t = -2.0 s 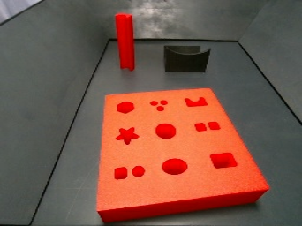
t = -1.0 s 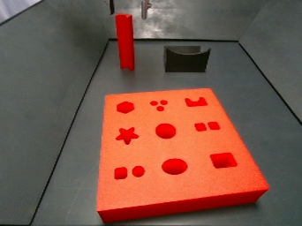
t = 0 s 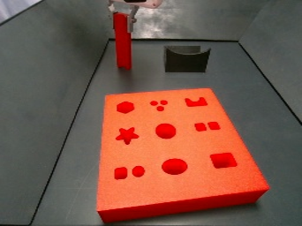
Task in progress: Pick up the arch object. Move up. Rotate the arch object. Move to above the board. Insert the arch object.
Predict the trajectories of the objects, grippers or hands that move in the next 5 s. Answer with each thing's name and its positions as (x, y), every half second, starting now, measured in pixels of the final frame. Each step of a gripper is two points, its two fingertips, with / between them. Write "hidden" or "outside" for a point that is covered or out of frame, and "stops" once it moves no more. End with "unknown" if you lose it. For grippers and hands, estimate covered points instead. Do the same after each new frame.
red arch-shaped peg: (123, 41) (122, 40) (123, 39) (122, 29) (124, 16) (129, 7) (131, 3) stops
gripper: (132, 32)/(116, 29) (129, 30)/(117, 28) (130, 29)/(118, 27) (130, 16)/(117, 13) outside outside outside outside outside outside outside

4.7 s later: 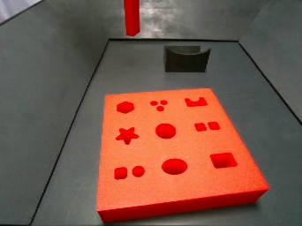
red arch-shaped peg: (132, 3) (132, 3) (131, 4) (131, 7) (130, 9) (131, 21) (132, 33) (132, 42) stops
gripper: outside outside outside outside outside (125, 17)/(140, 17) (127, 30)/(141, 31) (127, 30)/(141, 31) (119, 28)/(150, 28) (116, 4)/(149, 4) (116, 3)/(148, 0)

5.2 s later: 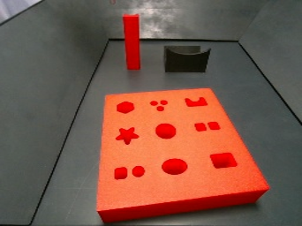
gripper: (116, 3)/outside (119, 5)/outside (123, 5)/outside (129, 6)/outside (135, 6)/outside (141, 5)/outside (145, 4)/outside (148, 3)/(117, 1) (149, 2)/(116, 2) (148, 19)/(116, 18) (140, 32)/(127, 32)

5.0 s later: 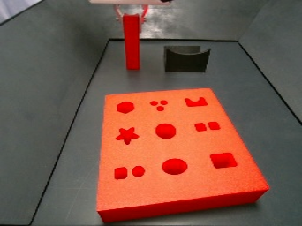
red arch-shaped peg: (132, 42) (135, 21) (135, 2) (135, 0) (137, 0) (139, 0) (150, 0) (166, 7) (182, 18) (196, 32) (208, 50)
gripper: (140, 32)/(127, 32) (143, 11)/(129, 11) outside outside outside outside outside outside outside (210, 19)/(188, 19) (223, 37)/(201, 38)

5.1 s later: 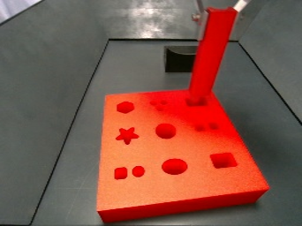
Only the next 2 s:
red arch-shaped peg: (211, 54) (209, 62) (208, 71) (206, 80) (205, 88)
gripper: (225, 39)/(204, 40) (223, 48)/(202, 49) (220, 53)/(199, 53) (220, 63)/(200, 64) (215, 77)/(196, 78)

